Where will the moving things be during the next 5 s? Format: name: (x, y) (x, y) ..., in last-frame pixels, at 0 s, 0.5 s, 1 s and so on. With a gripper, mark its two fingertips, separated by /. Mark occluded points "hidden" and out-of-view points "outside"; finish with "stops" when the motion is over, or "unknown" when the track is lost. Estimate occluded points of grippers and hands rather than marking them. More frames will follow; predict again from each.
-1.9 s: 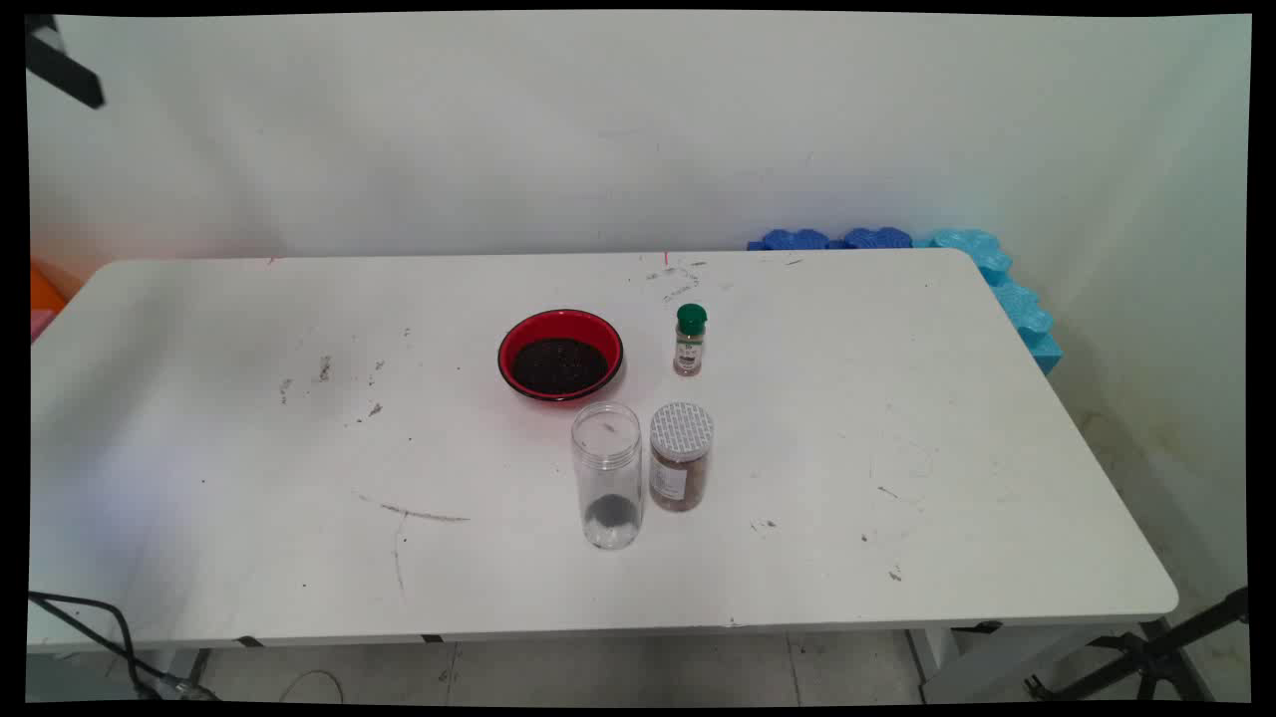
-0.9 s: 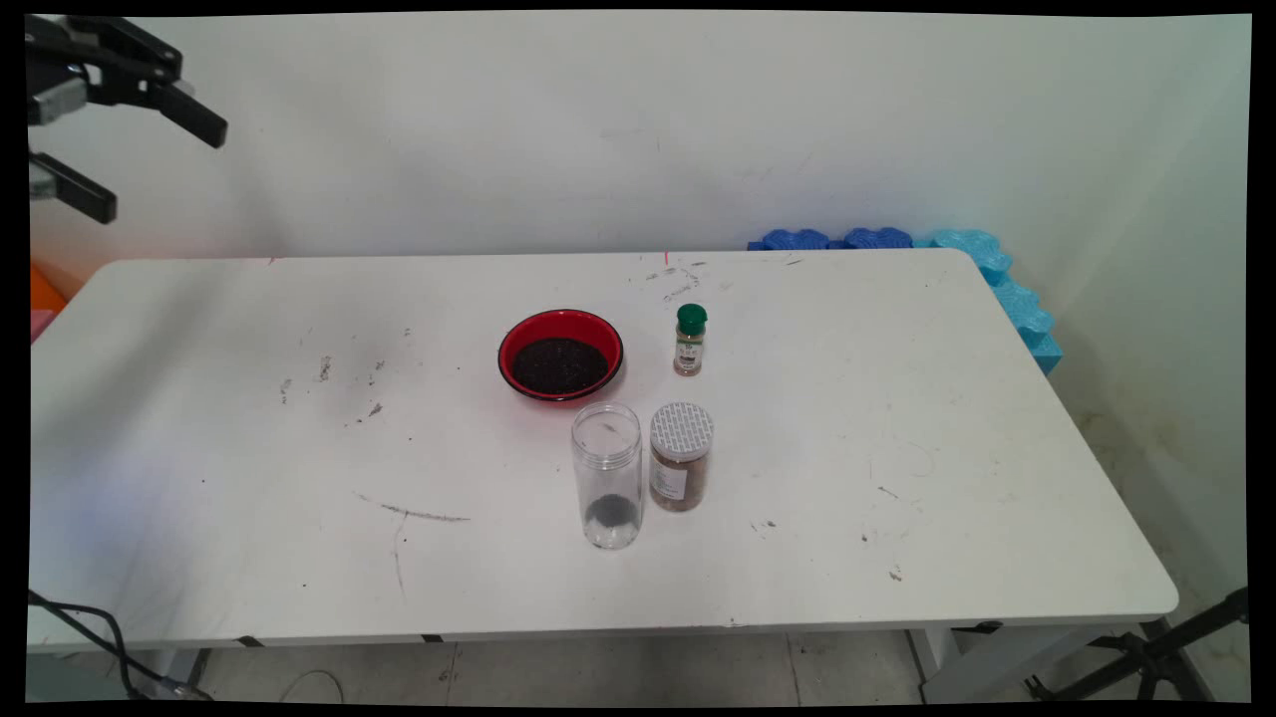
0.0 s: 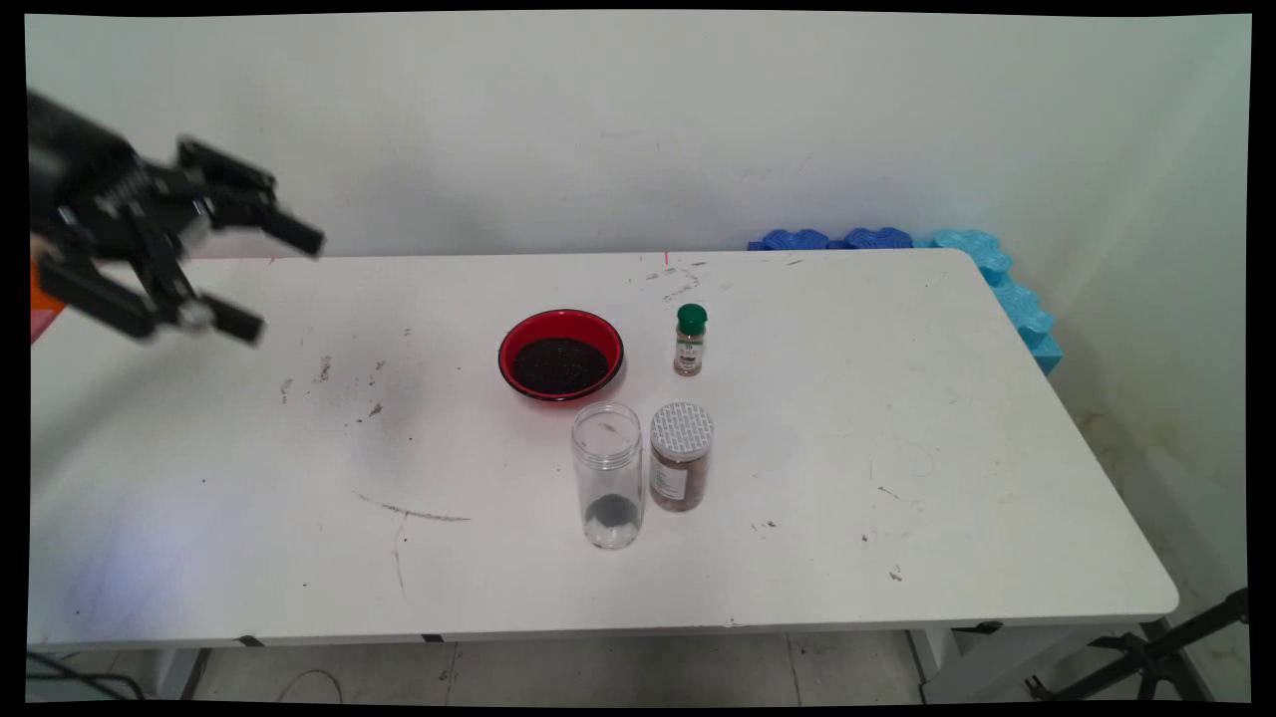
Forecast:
tall clear plastic jar: (608, 476) (608, 476) (608, 476) (608, 476) (608, 476) (608, 474) (609, 462) (598, 443) (567, 408) (551, 380) (550, 364)
black two-finger gripper: (257, 331)/(319, 245) (345, 398)/(386, 314) (433, 465)/(454, 383) (512, 494)/(519, 413) (571, 498)/(573, 421) (600, 502)/(602, 427) (610, 483)/(609, 421) (604, 457)/(601, 406) (572, 410)/(568, 376) (557, 367)/(553, 354) (558, 336)/(552, 341)

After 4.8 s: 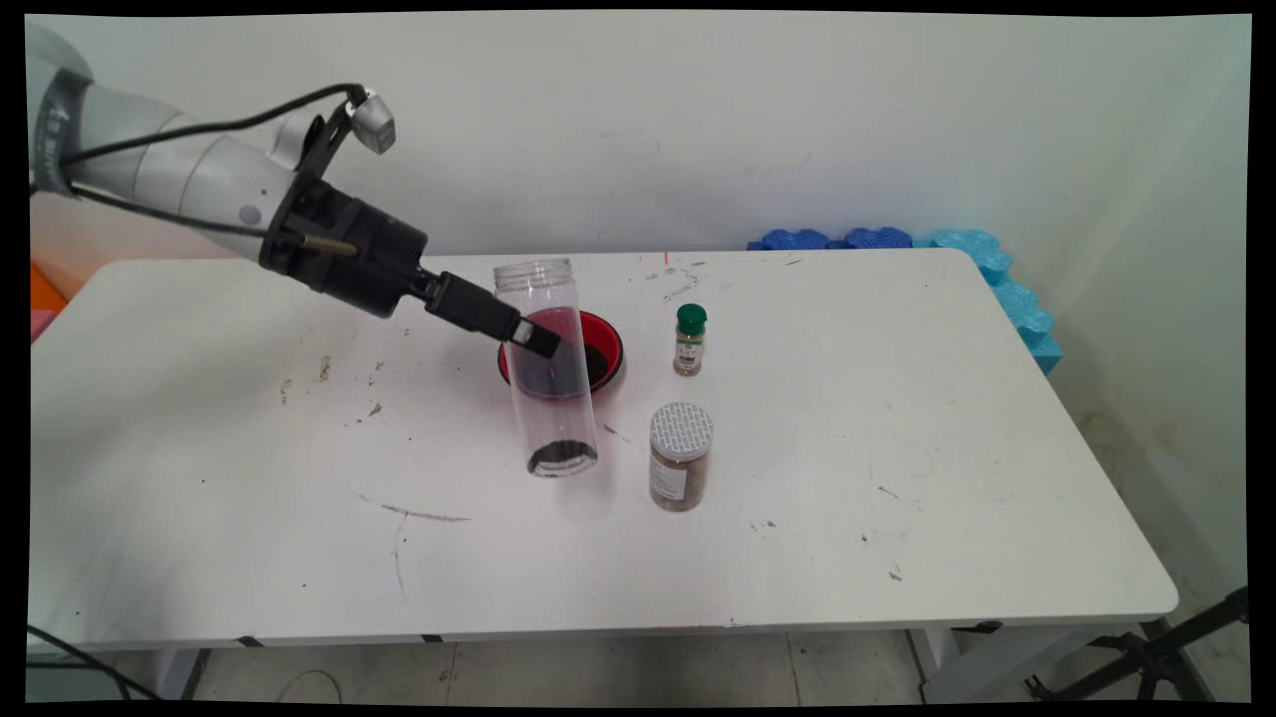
tall clear plastic jar: (548, 368) (553, 357) (558, 344) (573, 328) (593, 305) (612, 275) (624, 249) (627, 233) (625, 225) (623, 215) (622, 199)
black two-finger gripper: (556, 347)/(550, 345) (562, 320)/(555, 336) (568, 294)/(559, 328) (579, 271)/(564, 327) (591, 250)/(572, 316) (604, 228)/(587, 297) (609, 212)/(598, 281) (607, 206)/(601, 271) (602, 204)/(599, 266) (598, 198)/(599, 258) (595, 188)/(601, 244)

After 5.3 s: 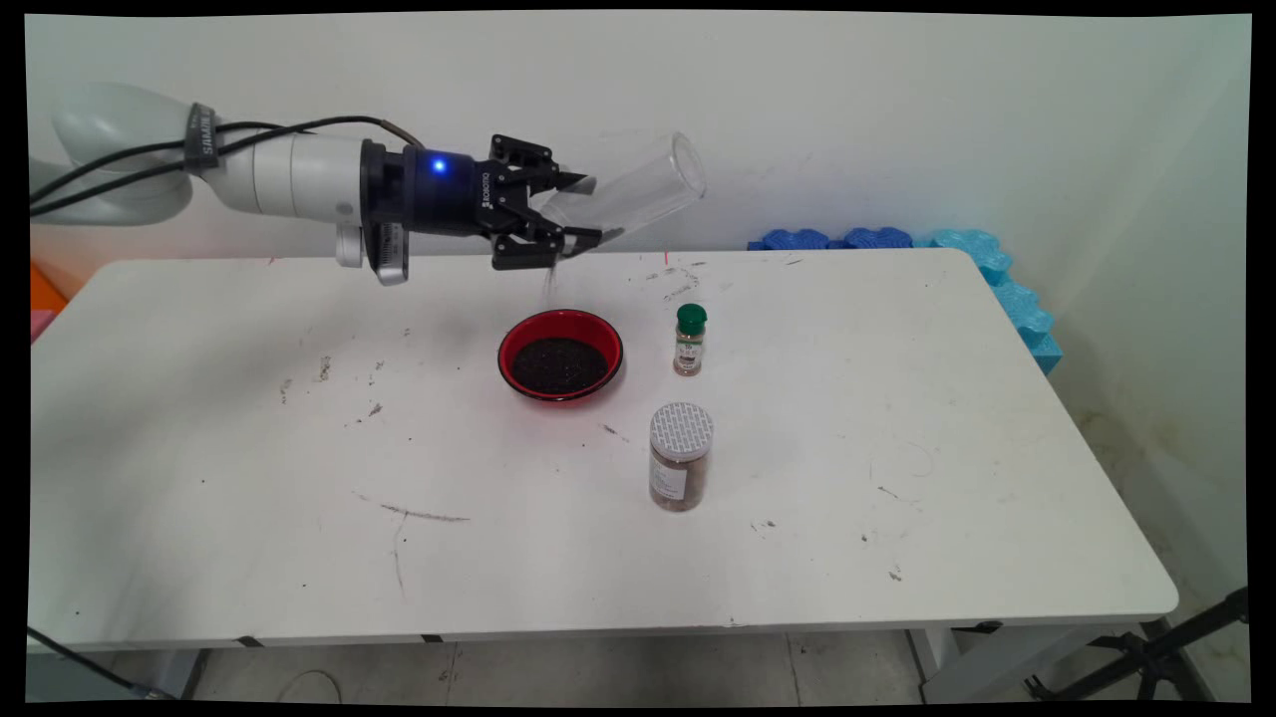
tall clear plastic jar: (622, 191) (625, 181) (622, 176) (620, 171) (618, 174) (610, 191) (596, 216) (582, 237) (567, 250) (548, 268) (529, 286)
black two-finger gripper: (594, 183)/(602, 237) (595, 176)/(604, 229) (593, 172)/(603, 223) (592, 167)/(602, 218) (590, 168)/(599, 222) (587, 174)/(590, 236) (582, 181)/(575, 252) (573, 183)/(559, 255) (562, 189)/(547, 249) (544, 223)/(536, 255) (527, 258)/(524, 262)

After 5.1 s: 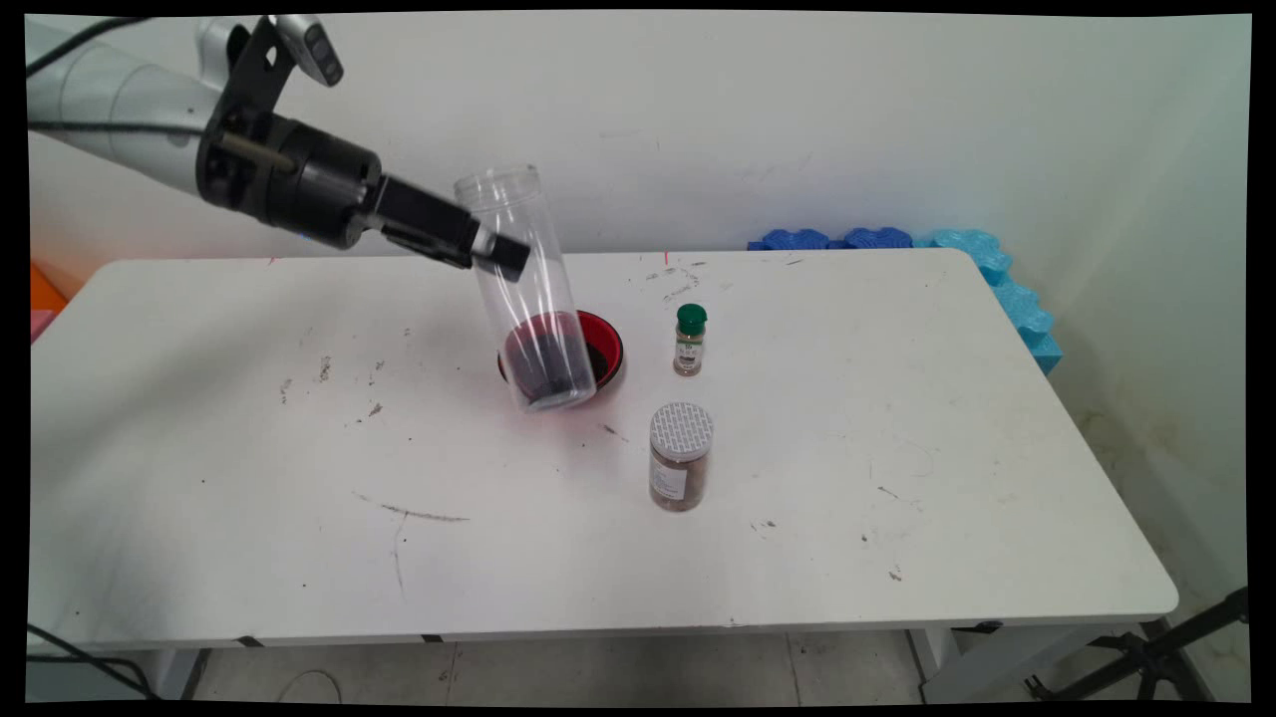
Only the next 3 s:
tall clear plastic jar: (526, 289) (532, 333) (538, 377) (545, 414) (560, 425) (575, 436) (584, 442)
black two-finger gripper: (524, 263)/(522, 263) (529, 323)/(533, 304) (534, 384)/(544, 345) (542, 434)/(555, 380) (561, 443)/(570, 388) (579, 453)/(585, 396) (590, 458)/(594, 400)

